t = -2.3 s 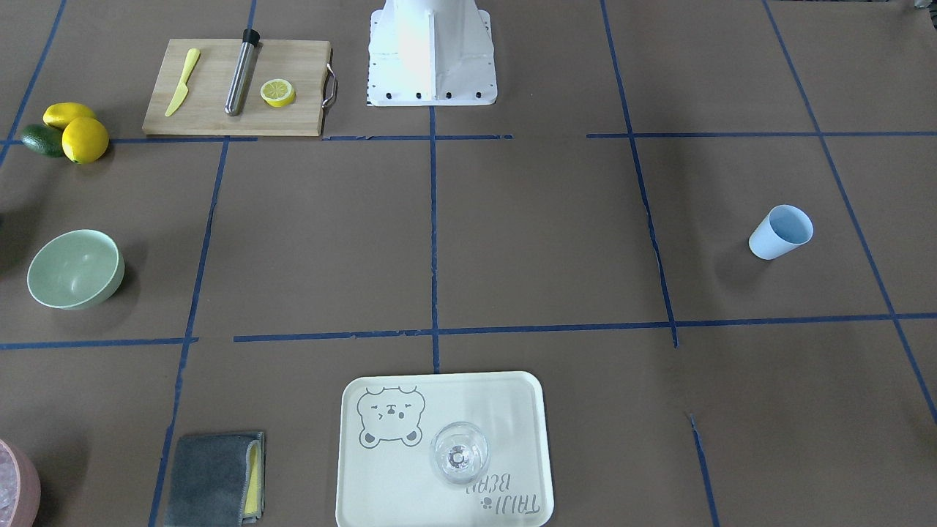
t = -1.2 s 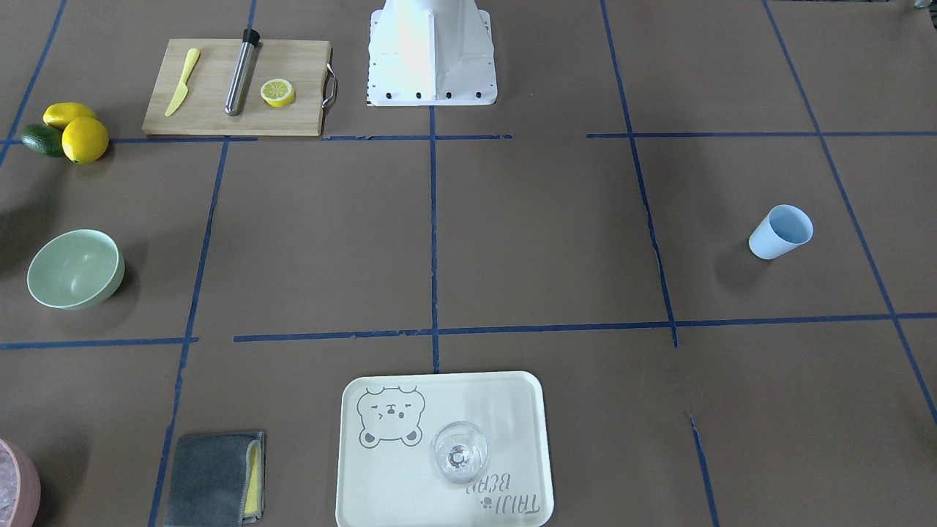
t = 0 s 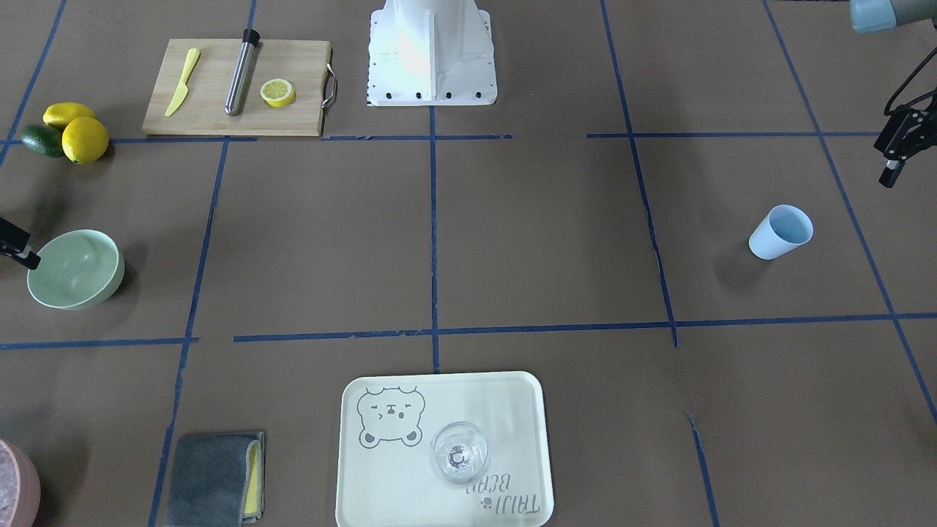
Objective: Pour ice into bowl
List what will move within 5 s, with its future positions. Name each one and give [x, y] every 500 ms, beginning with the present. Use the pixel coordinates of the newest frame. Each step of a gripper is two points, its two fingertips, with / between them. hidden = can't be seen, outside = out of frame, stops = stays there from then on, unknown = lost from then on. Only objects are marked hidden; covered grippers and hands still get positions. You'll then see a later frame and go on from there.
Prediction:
light green bowl: [75, 269] [80, 267] [84, 265] [89, 262] [160, 255] [232, 247] [298, 239] [341, 229] [385, 220] [408, 214] [416, 211]
robot's left gripper: outside/[887, 186] outside/[878, 191] outside/[878, 192] outside/[874, 193] [906, 197]/[843, 196] [861, 177]/[806, 175] [820, 184]/[772, 185] [802, 204]/[756, 206] [805, 224]/[759, 229] [794, 237]/[748, 242] [794, 240]/[749, 246]
robot's right gripper: [38, 265]/outside [62, 275]/[14, 283] [69, 275]/[34, 282] [64, 274]/[62, 275] [90, 265]/[88, 266] [159, 264]/[157, 264] [280, 244]/[277, 244] [340, 229]/[337, 229] [366, 221]/[364, 221] [371, 219]/[369, 219] [375, 218]/[372, 218]

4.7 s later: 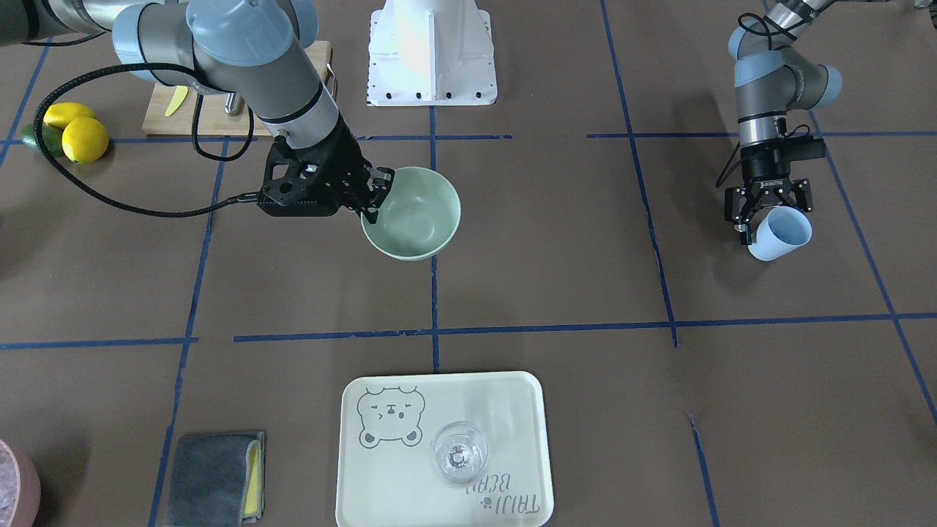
light green bowl: [410, 214] [420, 210] [439, 208] [494, 216] [521, 226] stops
light blue cup: [780, 233] [787, 232] [793, 231] [798, 227] [795, 224] [778, 220] [727, 212] [671, 204] [620, 196] [605, 196] [595, 195]
robot's left gripper: [794, 239]/[748, 245] [793, 241]/[751, 247] [806, 242]/[770, 244] [811, 239]/[772, 241] [813, 239]/[770, 241] [798, 233]/[752, 235] [739, 235]/[694, 240] [684, 215]/[644, 224] [647, 205]/[615, 216] [625, 202]/[605, 217] [606, 199]/[604, 215]
robot's right gripper: [373, 219]/[370, 219] [376, 217]/[374, 217] [399, 211]/[397, 211] [463, 217]/[461, 217] [492, 231]/[484, 231] [523, 222]/[479, 226] [476, 217]/[423, 220] [417, 224]/[364, 228] [403, 226]/[350, 230] stops

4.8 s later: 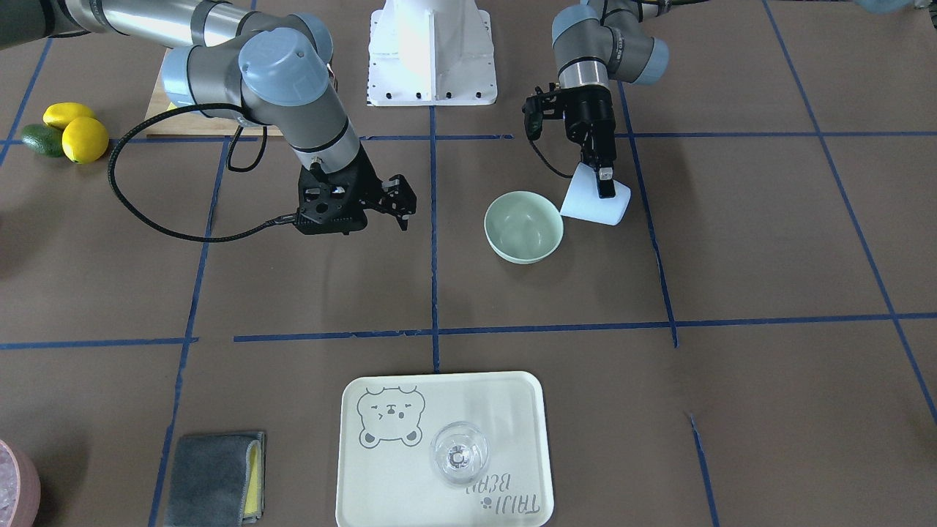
light blue cup: [594, 196] [596, 194] [598, 192] [596, 190] [586, 189] [615, 189] [660, 190] [708, 193] [744, 196] [762, 201] [773, 208]
robot's left gripper: [607, 199]/[600, 215] [605, 199]/[613, 214] [604, 196]/[616, 212] [604, 186]/[613, 204] [594, 191]/[598, 206] [623, 197]/[614, 208] [679, 201]/[658, 209] [749, 206]/[716, 211] [776, 210]/[733, 214] [790, 217]/[744, 220] [797, 225]/[753, 229]
robot's right gripper: [402, 226]/[350, 231] [403, 226]/[350, 231] [405, 226]/[352, 230] [406, 225]/[353, 229] [410, 223]/[357, 228] [417, 220]/[364, 226] [441, 213]/[388, 218] [493, 215]/[440, 218] [518, 221]/[468, 224] [510, 229]/[474, 231] [494, 233]/[486, 233]

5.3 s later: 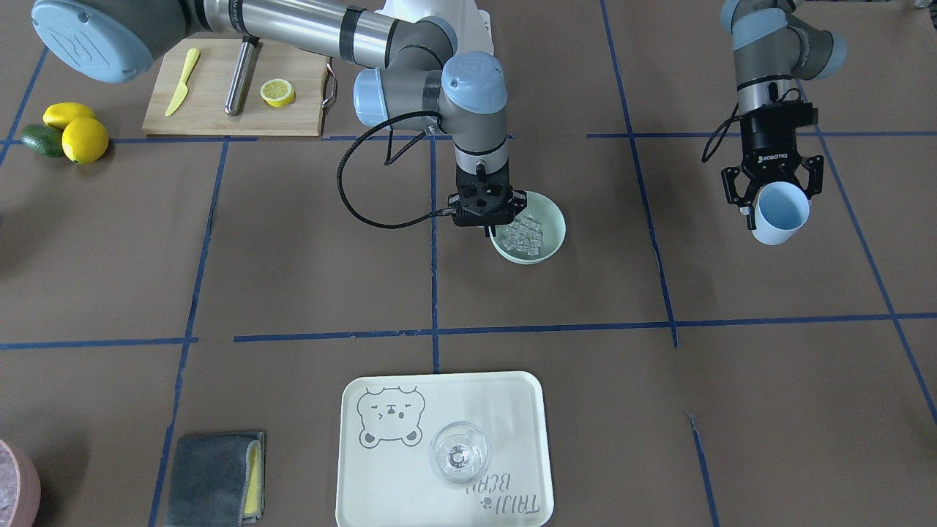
light green bowl: [526, 227] [507, 224] [472, 220] [370, 216] [292, 212] [258, 209] [224, 206] [181, 208] [120, 221] [91, 227] [91, 227]
light blue cup: [779, 212] [785, 218] [791, 225] [787, 232] [776, 231] stops
clear ice cubes: [521, 236] [503, 232] [469, 229] [374, 223] [299, 221] [267, 216] [235, 212] [194, 213] [135, 226] [107, 231] [107, 231]
robot's left gripper: [798, 225]/[755, 230] [802, 230]/[763, 235] [803, 238]/[768, 245] [796, 242]/[765, 249] [791, 239]/[756, 246] [798, 231]/[754, 240] [826, 206]/[776, 214] [843, 197]/[787, 206] [849, 197]/[791, 205] [841, 199]/[783, 206] [828, 202]/[771, 205]
robot's right gripper: [491, 233]/[488, 233] [482, 229]/[479, 229] [400, 226]/[397, 226] [305, 220]/[302, 221] [258, 222]/[255, 223] [238, 222]/[235, 223] [204, 215]/[201, 216] [139, 218]/[136, 218] [70, 234]/[67, 235] [58, 233]/[29, 238] [11, 221]/outside

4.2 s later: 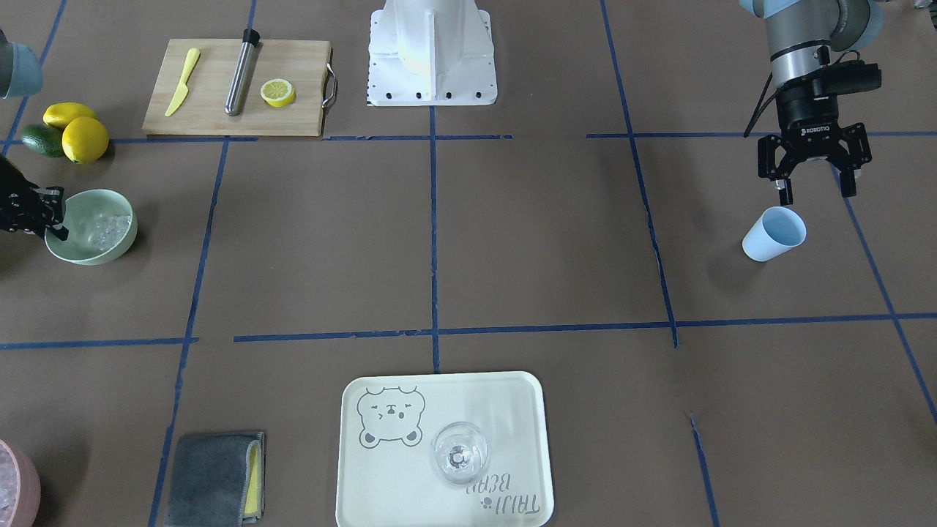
robot's left gripper: [848, 198]/[789, 206] [833, 200]/[775, 206] [841, 203]/[781, 205] [889, 197]/[824, 190] outside/[899, 175] outside outside outside outside outside outside
robot's right gripper: [63, 237]/[56, 238] [43, 227]/outside outside outside outside outside outside outside outside outside outside

